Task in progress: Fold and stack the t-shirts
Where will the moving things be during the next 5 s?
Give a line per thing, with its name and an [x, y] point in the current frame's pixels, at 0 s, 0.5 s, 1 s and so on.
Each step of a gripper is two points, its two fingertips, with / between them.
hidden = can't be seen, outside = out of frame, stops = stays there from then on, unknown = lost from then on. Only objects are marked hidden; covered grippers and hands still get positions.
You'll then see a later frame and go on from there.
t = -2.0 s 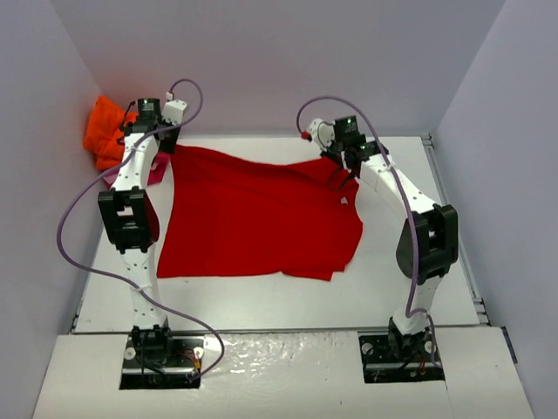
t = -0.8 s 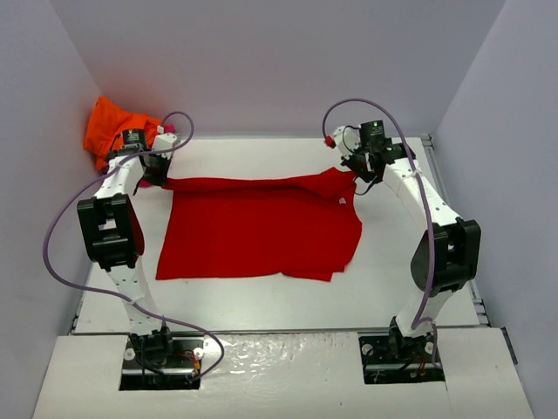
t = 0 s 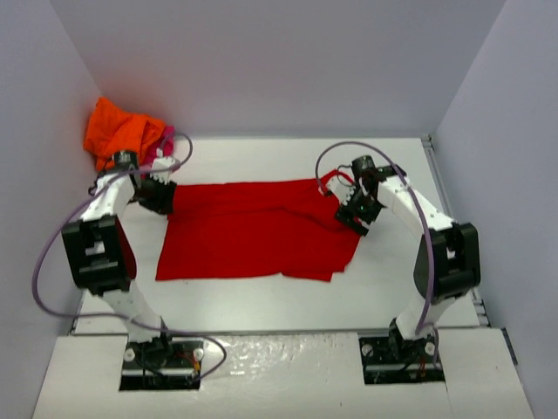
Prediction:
red t-shirt: [261, 230] [261, 230] [261, 230] [261, 230] [259, 228] [269, 218] [284, 207] stops
left gripper: [163, 215]/[172, 209] [158, 180]/[167, 176] [172, 169]/[182, 168] [206, 182]/[215, 182] [205, 192]/[208, 191] [195, 182]/[199, 182] [201, 172]/[210, 173] [192, 159]/[203, 154] [191, 223]/[203, 217] [191, 261]/[203, 257] [191, 259]/[199, 257]
right gripper: [337, 217]/[364, 235] [340, 177]/[362, 192] [329, 169]/[342, 176] [320, 176]/[329, 179] [330, 190]/[333, 191] [345, 183]/[348, 184] [352, 174]/[357, 176] [352, 149]/[364, 161] [372, 158]/[386, 175] [387, 171]/[399, 190] [376, 199]/[391, 217]

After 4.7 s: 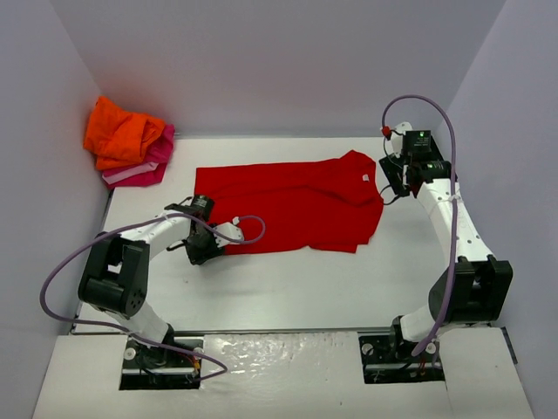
left gripper: [193, 264]/[203, 261] [190, 255]/[195, 254] [194, 252]/[197, 252] stops
right gripper: [386, 177]/[398, 196] [367, 217]/[384, 236] [349, 245]/[365, 259] [341, 255]/[354, 264] [346, 254]/[351, 258] [351, 253]/[353, 254] [350, 255]/[353, 255] [309, 265]/[333, 272] [308, 244]/[340, 258] [322, 261]/[354, 278] [325, 274]/[357, 290]

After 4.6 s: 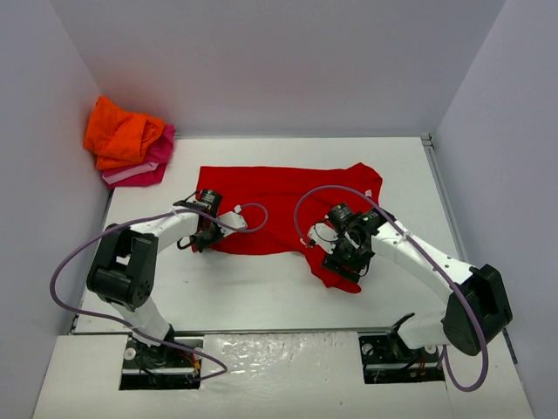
red t-shirt: [292, 215] [292, 215] [292, 215] [292, 215] [290, 215] [286, 217] [283, 219] [279, 215] [279, 208] stops
left gripper: [198, 252]/[201, 252] [198, 252]/[201, 252] [198, 252]/[201, 252] [198, 252]/[201, 252] [192, 255]/[194, 255] [182, 258]/[184, 258] [175, 252]/[178, 252] [172, 226]/[175, 226] [177, 197]/[179, 197] [184, 188]/[189, 187] [179, 180]/[187, 181]
right gripper: [324, 266]/[357, 283] [326, 276]/[357, 292] [327, 282]/[358, 299] [339, 286]/[358, 297] [363, 273]/[367, 274] [376, 251]/[379, 251] [380, 243]/[383, 244] [371, 213]/[374, 214] [356, 182]/[360, 182] [353, 176]/[359, 179] [346, 174]/[355, 179]

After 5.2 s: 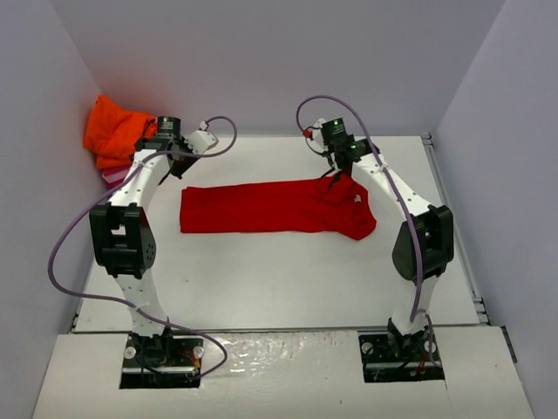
red t-shirt: [281, 207] [279, 208] [276, 205] [268, 192] [265, 188] [263, 189] [263, 191] [262, 198] [258, 206] [263, 208] [265, 208]
left gripper: [173, 175]/[181, 179] [189, 194]/[196, 196] [194, 207]/[197, 207] [185, 204]/[188, 204] [184, 193]/[188, 194] [185, 182]/[192, 184] [184, 202]/[187, 203] [190, 232]/[192, 234] [246, 259]/[248, 261] [251, 224]/[254, 227] [215, 228]/[217, 231]
right gripper: [338, 172]/[349, 176] [329, 198]/[337, 200] [334, 201]/[338, 201] [325, 175]/[328, 176] [321, 166]/[325, 168] [308, 166]/[311, 168] [311, 169]/[315, 171] [324, 176]/[328, 179] [332, 188]/[335, 191] [330, 194]/[333, 196] [332, 181]/[336, 183]

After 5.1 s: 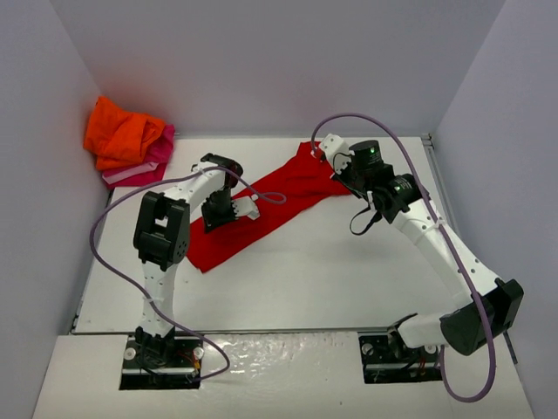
red t-shirt: [265, 208] [266, 212] [280, 222] [300, 222] [309, 218] [309, 218] [308, 222] [305, 232] [305, 239] stops
left gripper: [205, 230]/[208, 232] [201, 248]/[203, 251] [239, 270]/[241, 273] [271, 243]/[274, 246] [271, 223]/[274, 226] [266, 234]/[268, 236] [271, 240]/[274, 242] [275, 261]/[278, 263] [281, 273]/[283, 275] [280, 272]/[282, 274] [268, 270]/[270, 273]
right gripper: [333, 177]/[337, 180] [333, 176]/[337, 179] [333, 176]/[337, 179] [341, 172]/[345, 175] [356, 166]/[359, 169] [365, 165]/[369, 167] [367, 165]/[370, 167] [366, 164]/[370, 166] [361, 162]/[364, 165] [339, 175]/[343, 177] [307, 203]/[310, 204]

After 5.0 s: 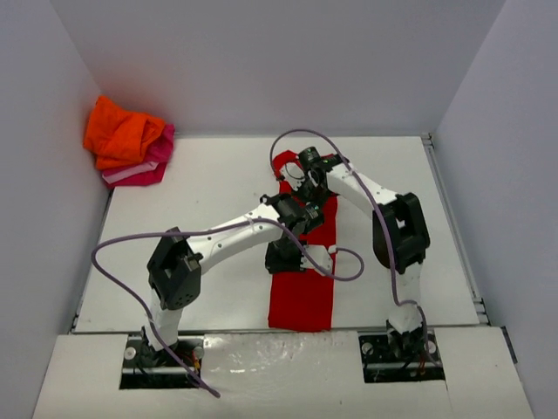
red t-shirt: [306, 240] [311, 231] [315, 225] [315, 225] [315, 225] [315, 225] [316, 237] [317, 259] [319, 252] [319, 241] [319, 241]
left gripper: [268, 270]/[270, 273] [276, 273]/[278, 276] [284, 278]/[287, 282] [292, 290]/[294, 298] [293, 306]/[293, 314] [298, 304]/[297, 311] [304, 313]/[305, 317] [309, 330]/[311, 334] [312, 302]/[315, 305] [312, 257]/[315, 259] [313, 254]/[316, 257]
right gripper: [307, 203]/[310, 204] [312, 199]/[316, 201] [314, 183]/[324, 192] [328, 152]/[348, 177] [361, 149]/[379, 180] [364, 156]/[383, 188] [369, 162]/[388, 195] [372, 166]/[391, 198] [373, 164]/[391, 197] [373, 156]/[391, 190] [373, 155]/[391, 189]

